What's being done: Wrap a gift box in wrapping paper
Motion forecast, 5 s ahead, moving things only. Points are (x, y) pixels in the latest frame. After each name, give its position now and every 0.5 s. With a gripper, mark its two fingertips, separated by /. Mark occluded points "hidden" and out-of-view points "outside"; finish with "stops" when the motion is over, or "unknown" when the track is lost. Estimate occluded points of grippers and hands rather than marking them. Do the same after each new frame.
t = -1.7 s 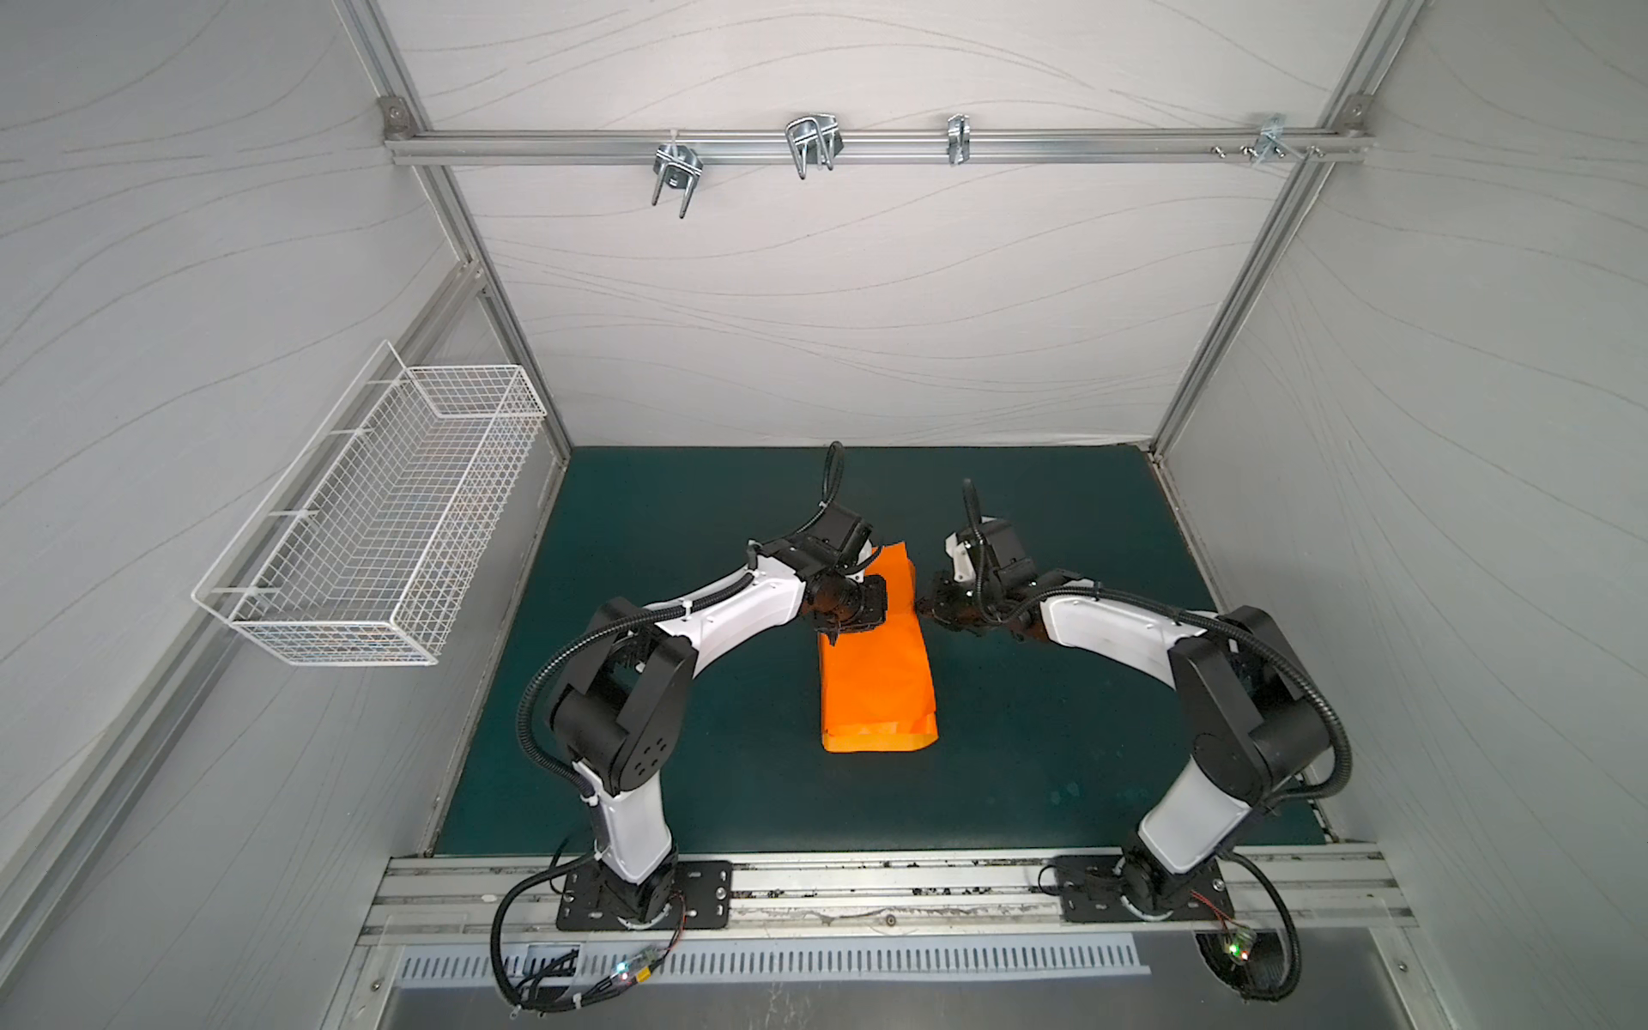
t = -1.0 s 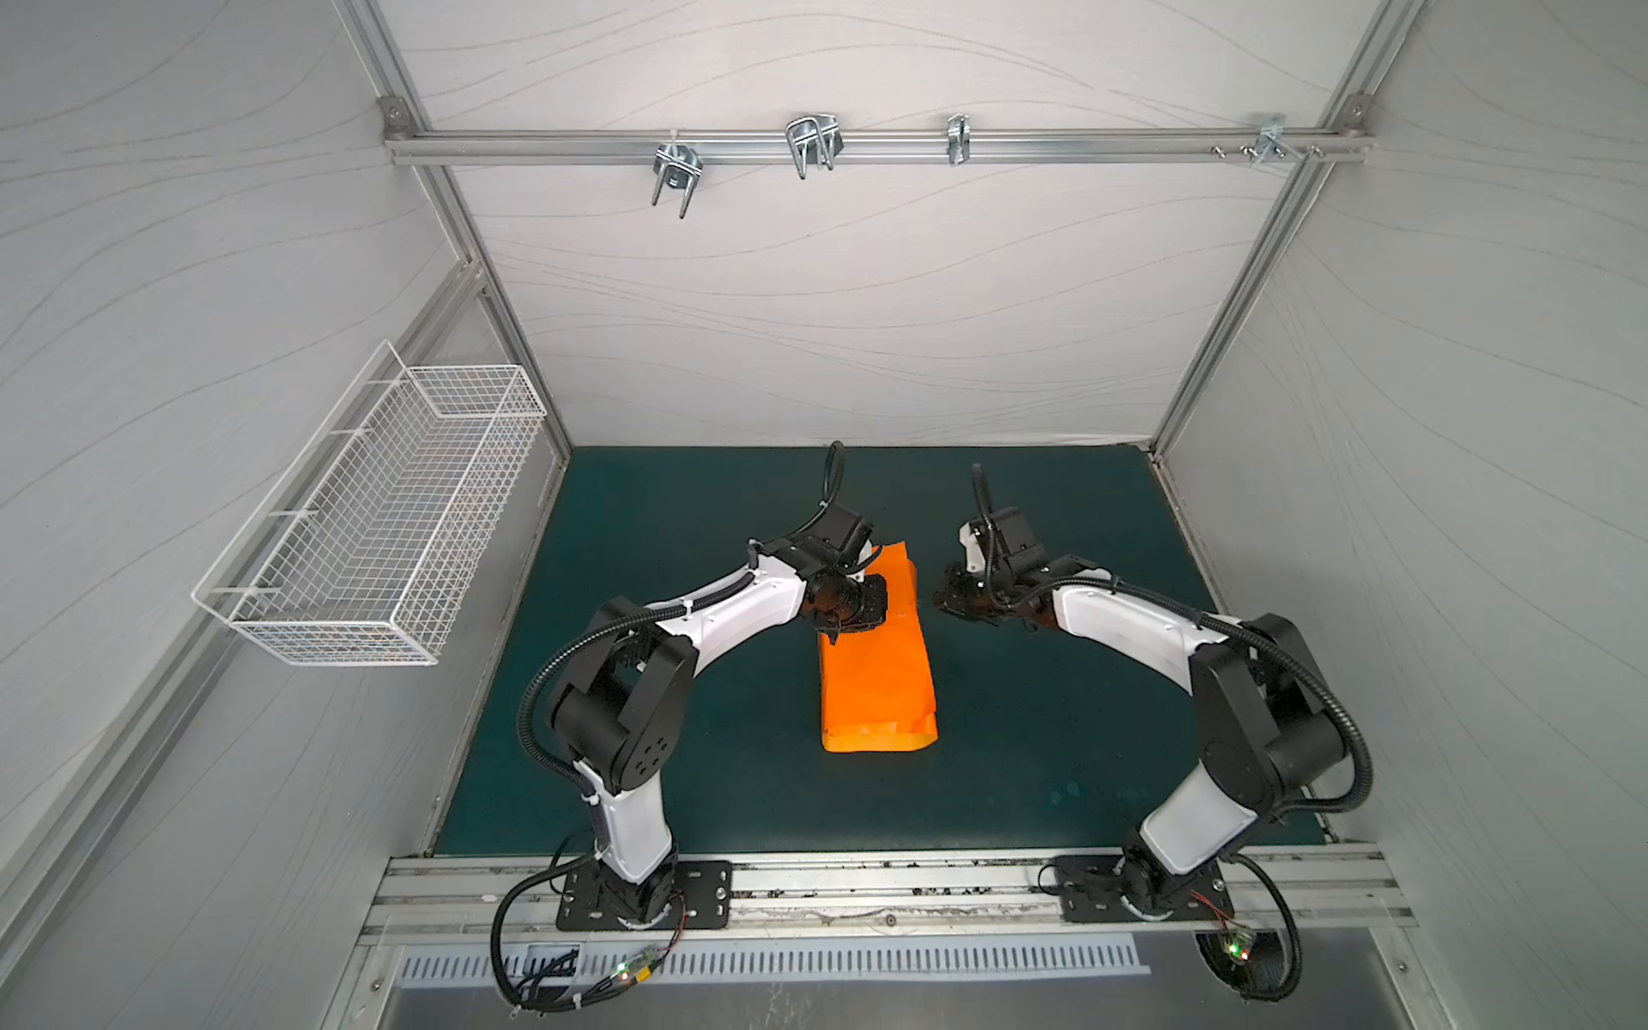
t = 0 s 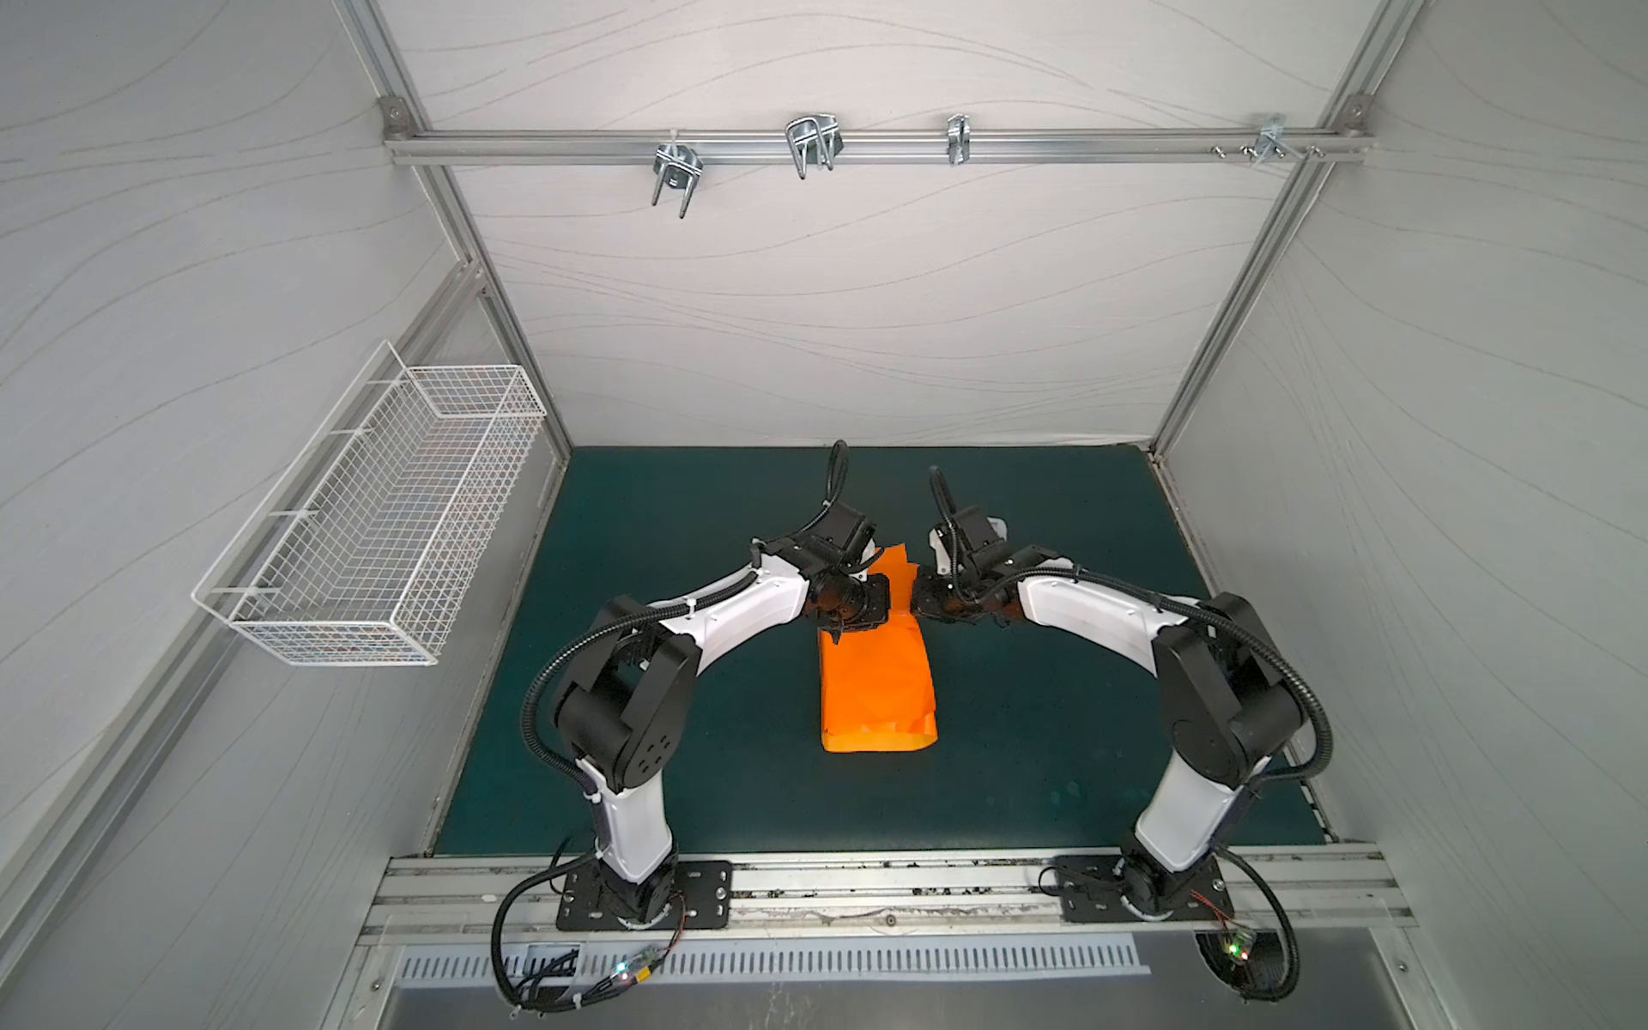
left gripper: (881, 621)/(881, 610) (881, 621)/(881, 610) (881, 621)/(881, 610) (881, 621)/(881, 610) (885, 621)/(885, 610) (867, 621)/(867, 610) (842, 666)/(842, 655) (842, 690)/(842, 680) (840, 701)/(840, 693) stops
right gripper: (909, 608)/(909, 613) (905, 616)/(907, 624) (946, 607)/(946, 615) (912, 604)/(914, 612) (911, 589)/(914, 598) (910, 610)/(913, 621) (904, 660)/(906, 670) (904, 682)/(906, 693) stops

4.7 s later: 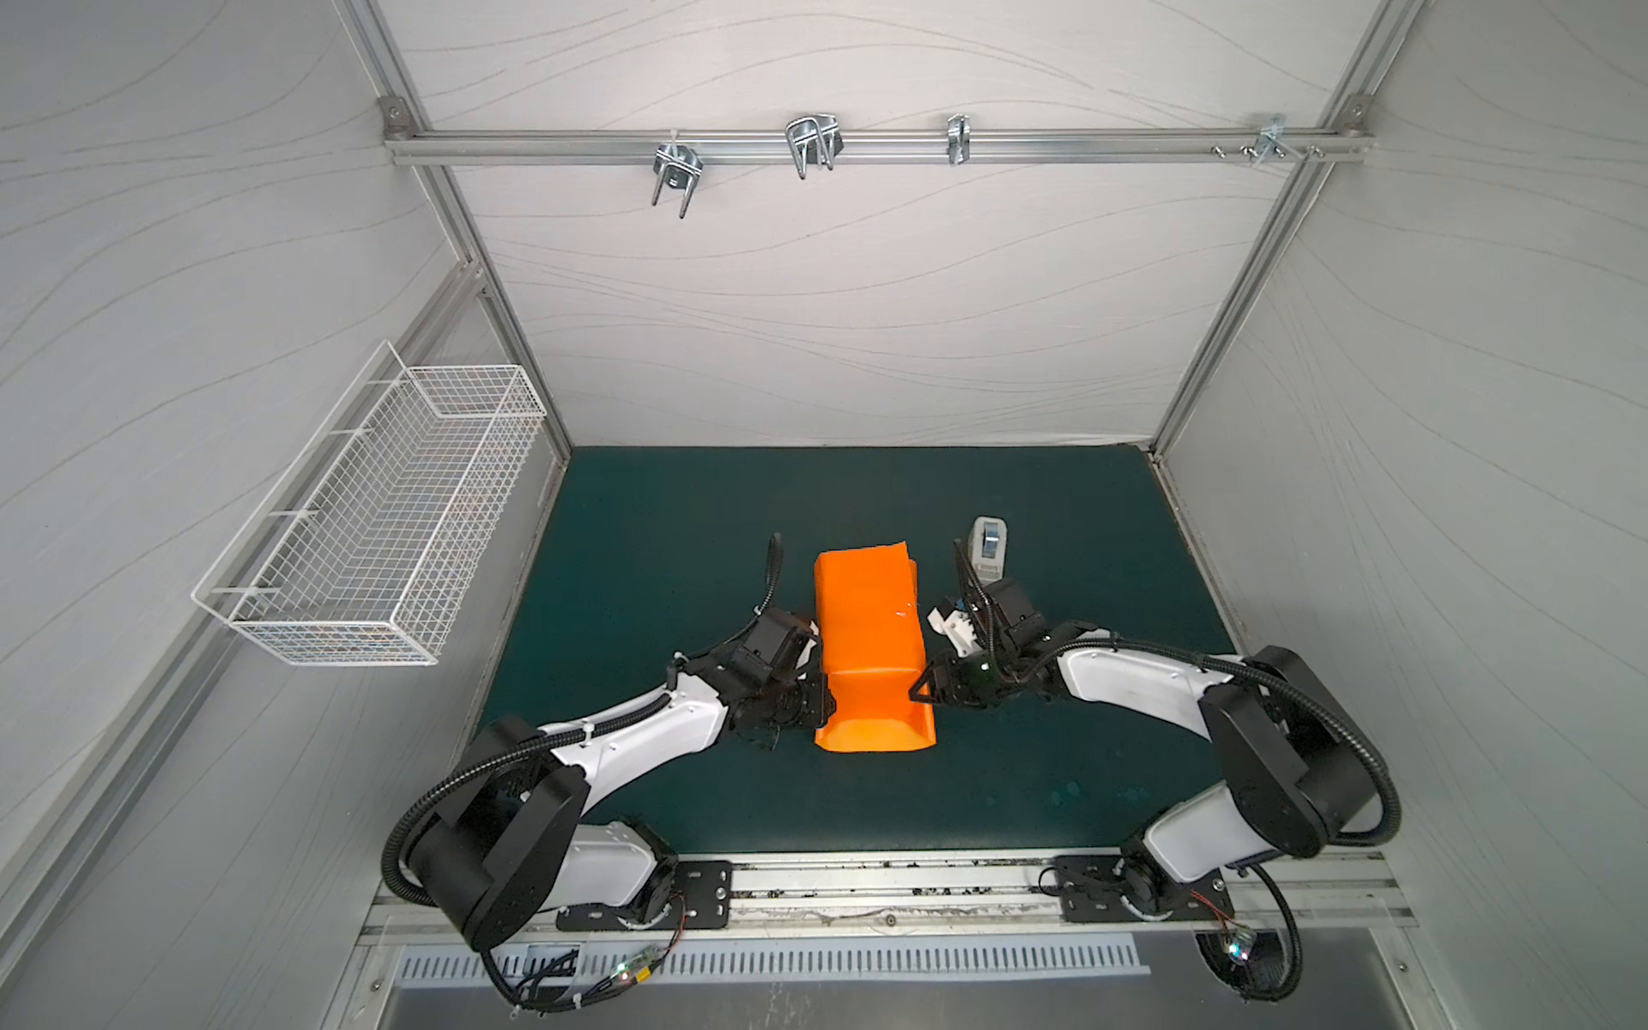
left gripper: (834, 711)/(834, 703) (837, 711)/(837, 703) (832, 721)/(832, 711) (841, 714)/(841, 707) (840, 721)/(840, 713) (839, 730)/(839, 722) (841, 733)/(841, 726) (834, 734)/(834, 726) (819, 728)/(819, 719) (804, 722)/(804, 712) (802, 727)/(802, 718)
right gripper: (909, 690)/(912, 698) (914, 693)/(917, 700) (919, 693)/(922, 703) (914, 700)/(918, 707) (918, 710)/(922, 718) (923, 717)/(927, 726) (928, 720)/(932, 728) (924, 719)/(927, 727) (890, 708)/(895, 717) (856, 697)/(864, 708) (854, 670)/(862, 681)

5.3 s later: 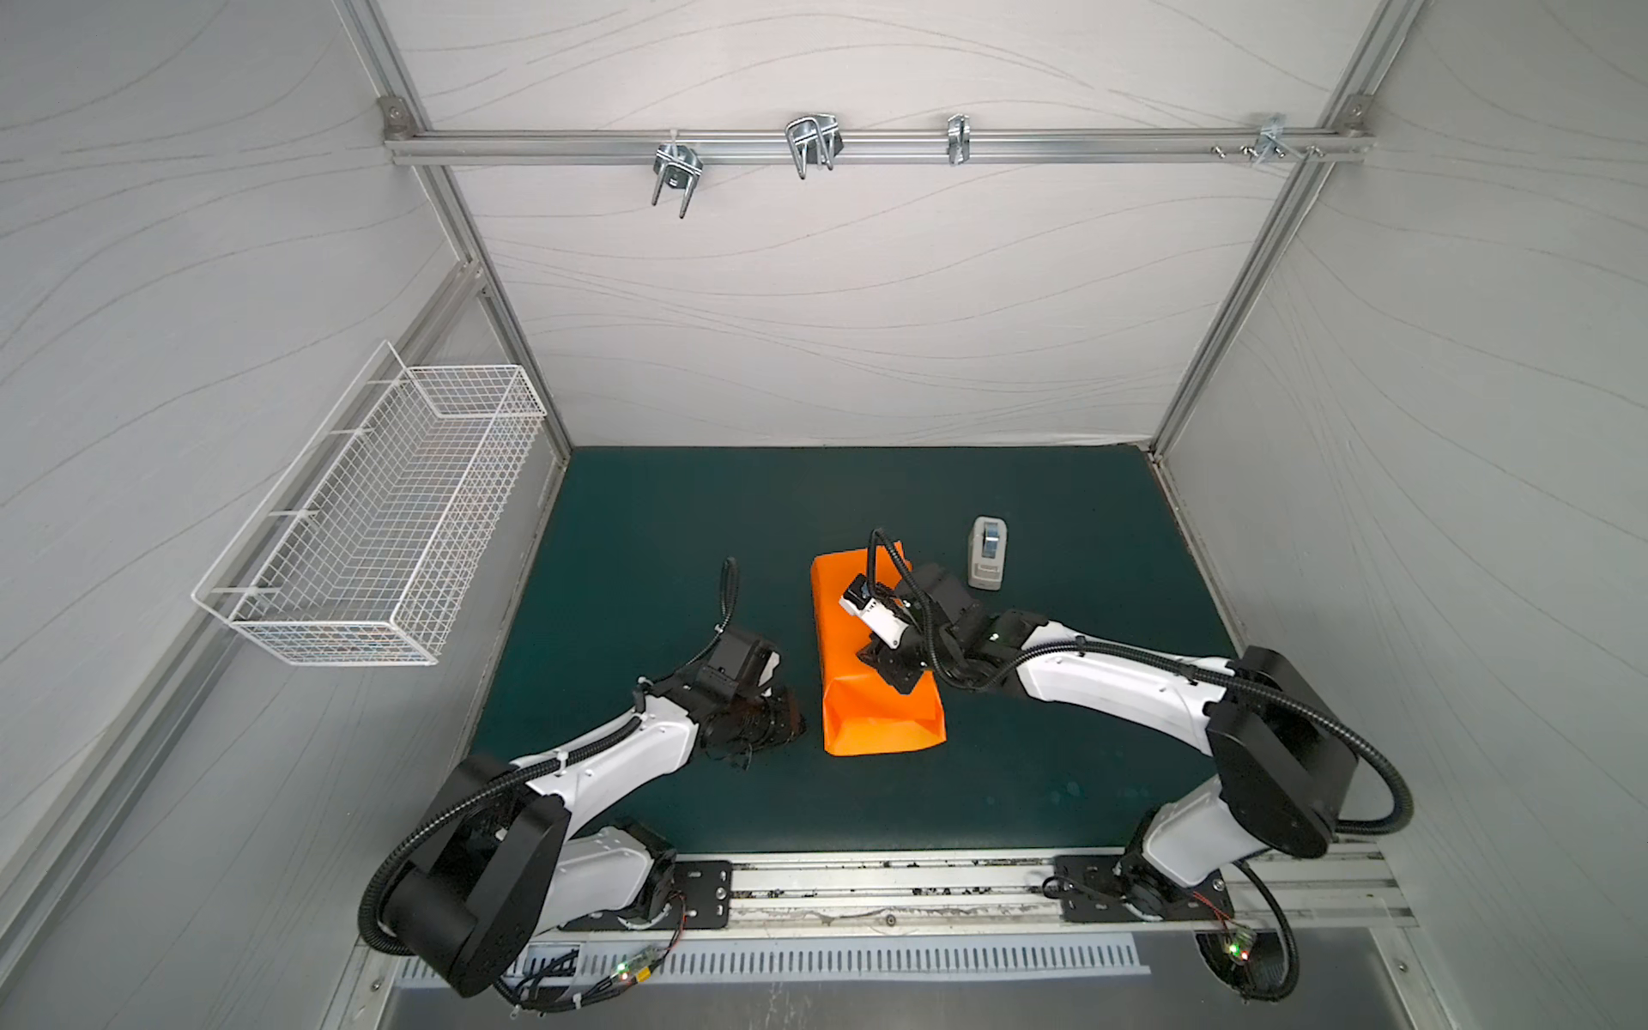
left gripper: (803, 731)/(803, 724) (803, 731)/(803, 724) (806, 731)/(806, 724) (808, 731)/(808, 724) (817, 723)/(817, 715) (839, 713)/(839, 706) (845, 711)/(845, 703) stops
right gripper: (857, 651)/(865, 662) (860, 682)/(868, 690) (858, 680)/(865, 688) (855, 678)/(863, 685) (855, 679)/(863, 687) (855, 680)/(863, 688) (855, 680)/(863, 688) (855, 680)/(863, 688) (855, 680)/(863, 688) (855, 685)/(863, 693) (863, 698)/(871, 706)

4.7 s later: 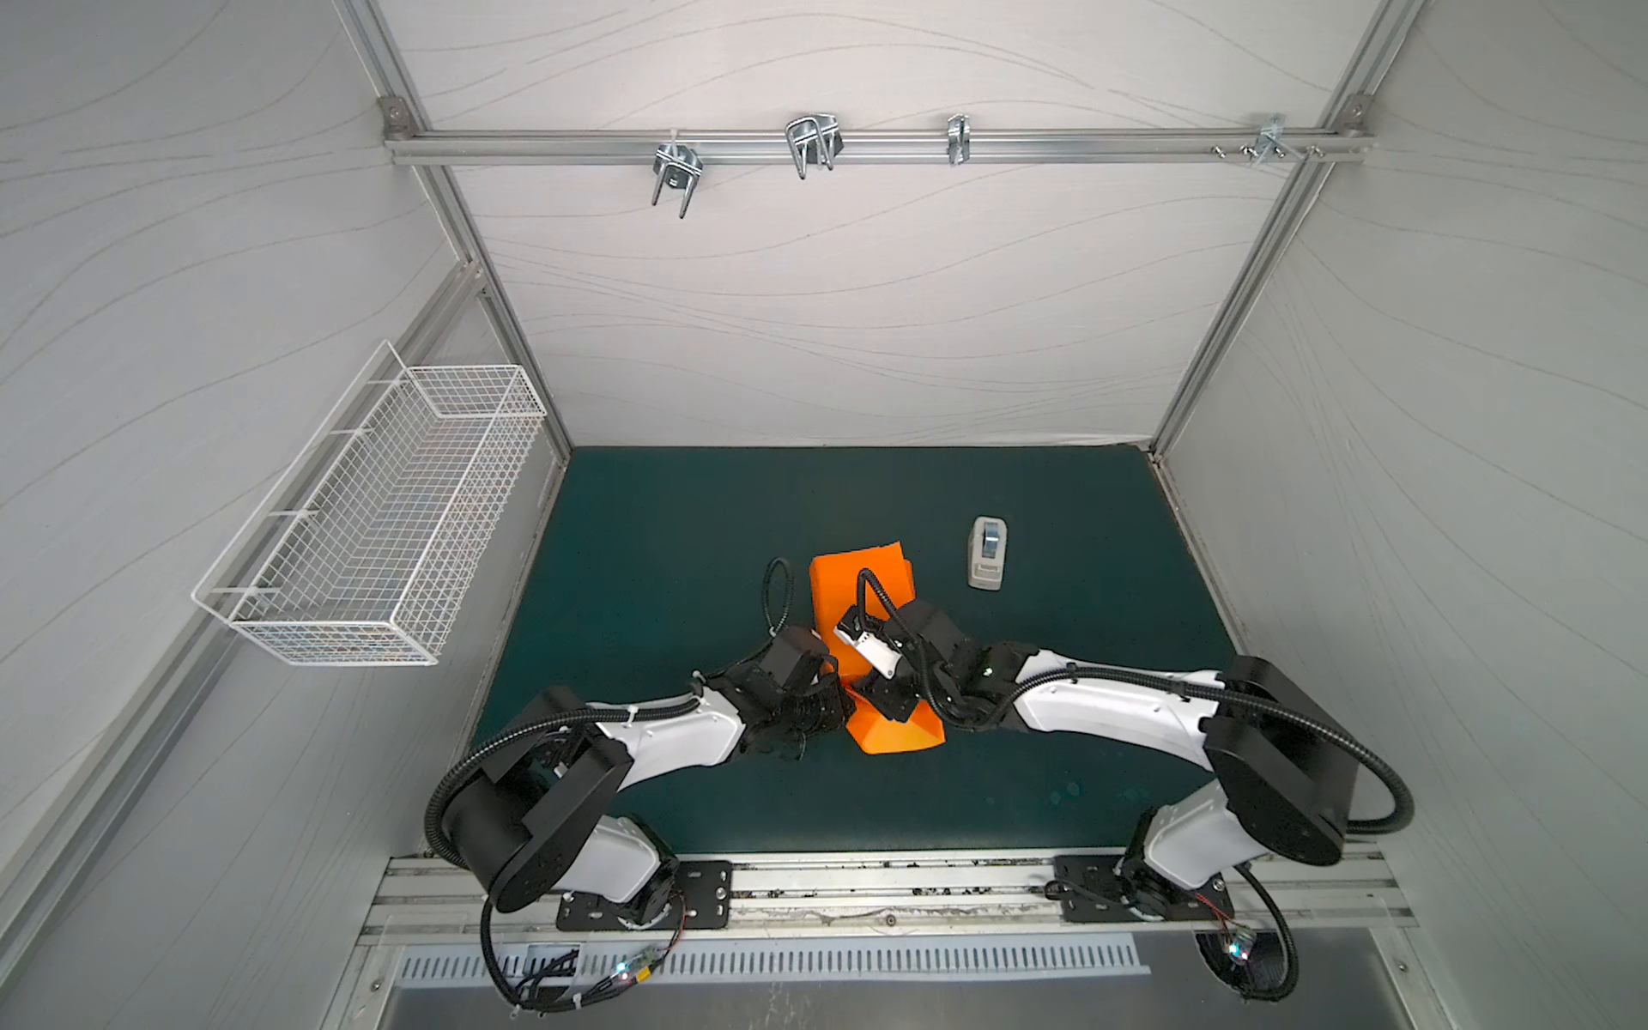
left gripper: (855, 711)/(855, 703) (855, 711)/(855, 703) (855, 711)/(855, 703) (854, 711)/(854, 703) (852, 712)/(852, 704) (846, 719)/(846, 711) (840, 726)/(840, 718) (854, 724)/(854, 716) (860, 721)/(860, 713) (832, 702)/(831, 693) (808, 685)/(806, 674)

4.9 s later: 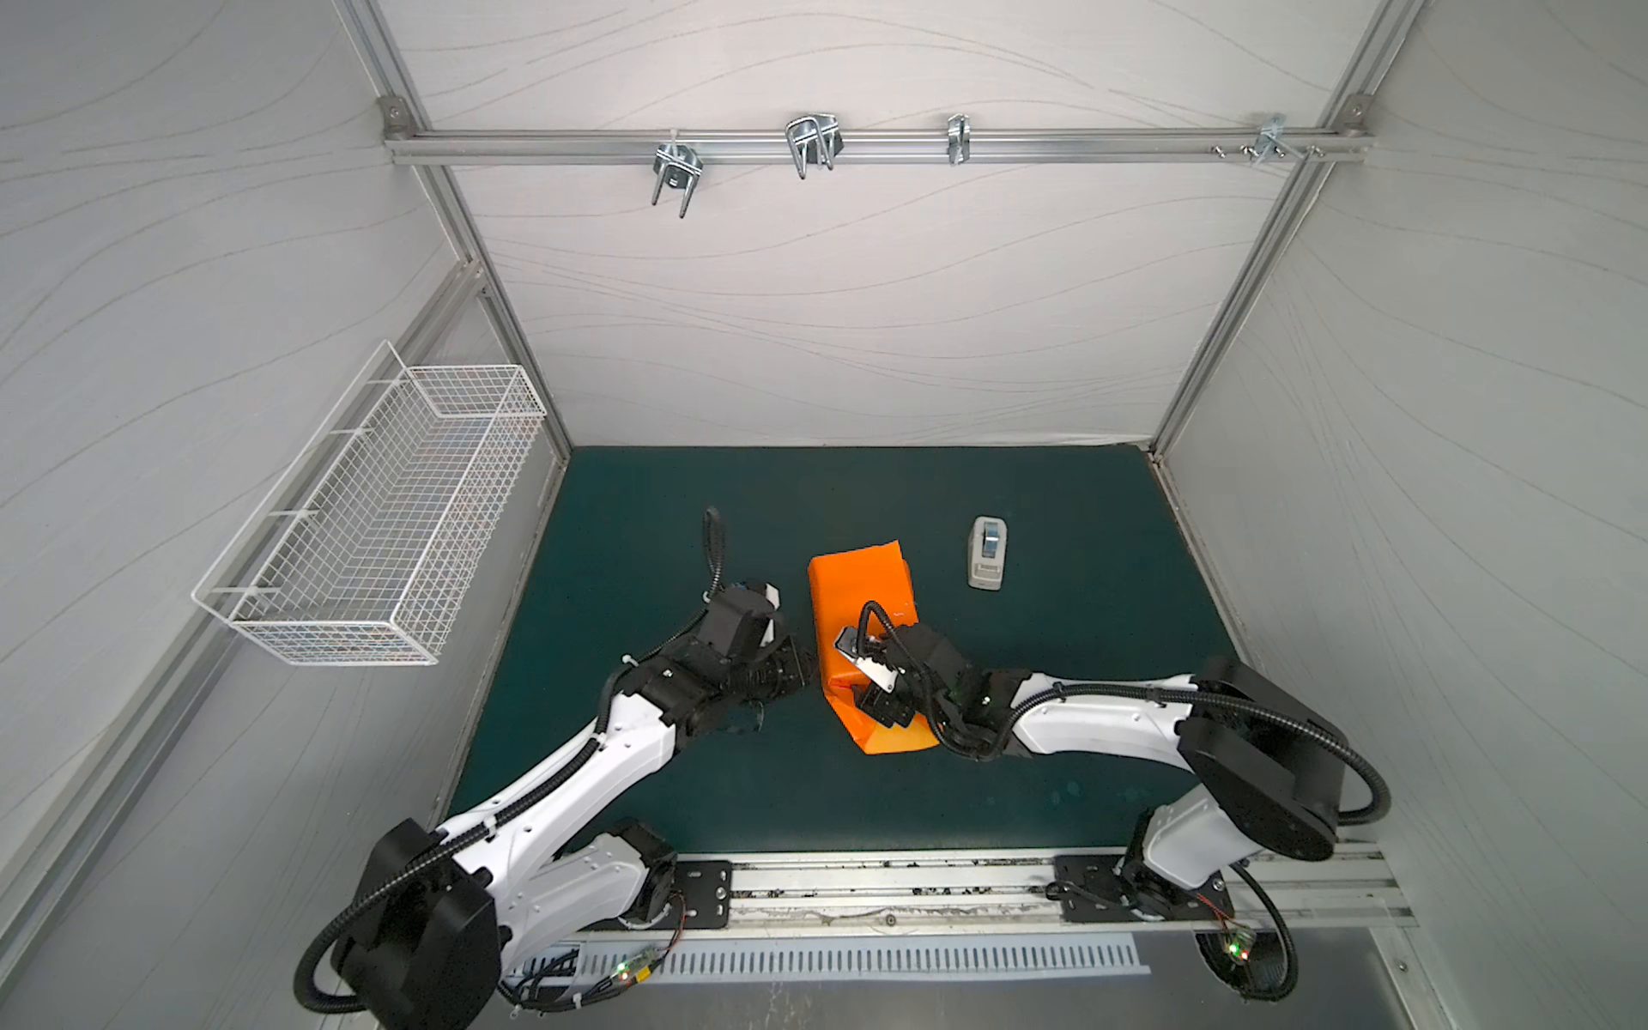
left gripper: (806, 685)/(803, 675) (821, 682)/(821, 672) (847, 633)/(847, 623) (886, 616)/(884, 606) (906, 628)/(906, 618) stops
right gripper: (852, 698)/(860, 708) (852, 698)/(860, 708) (852, 703)/(860, 711) (894, 700)/(903, 710) (922, 706)/(928, 716) (913, 696)/(918, 706) (907, 700)/(912, 711) (901, 695)/(906, 704) (905, 689)/(910, 697) (909, 693)/(914, 701) (919, 695)/(924, 703)

